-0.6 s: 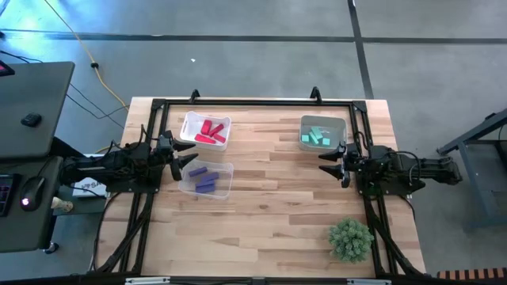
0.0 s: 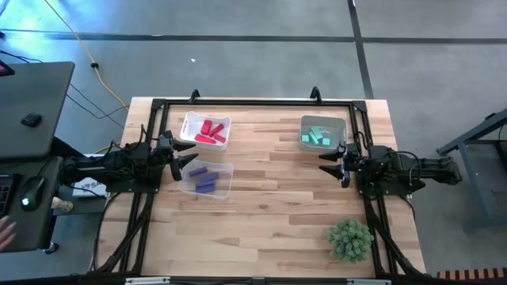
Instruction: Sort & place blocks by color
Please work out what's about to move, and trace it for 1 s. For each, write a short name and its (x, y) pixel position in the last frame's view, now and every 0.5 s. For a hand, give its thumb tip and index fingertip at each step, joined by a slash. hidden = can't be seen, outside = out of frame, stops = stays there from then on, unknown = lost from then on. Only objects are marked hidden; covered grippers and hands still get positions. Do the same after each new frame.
human hand: (0, 223)/(8, 217) (9, 196)/(25, 180) (14, 196)/(29, 181)

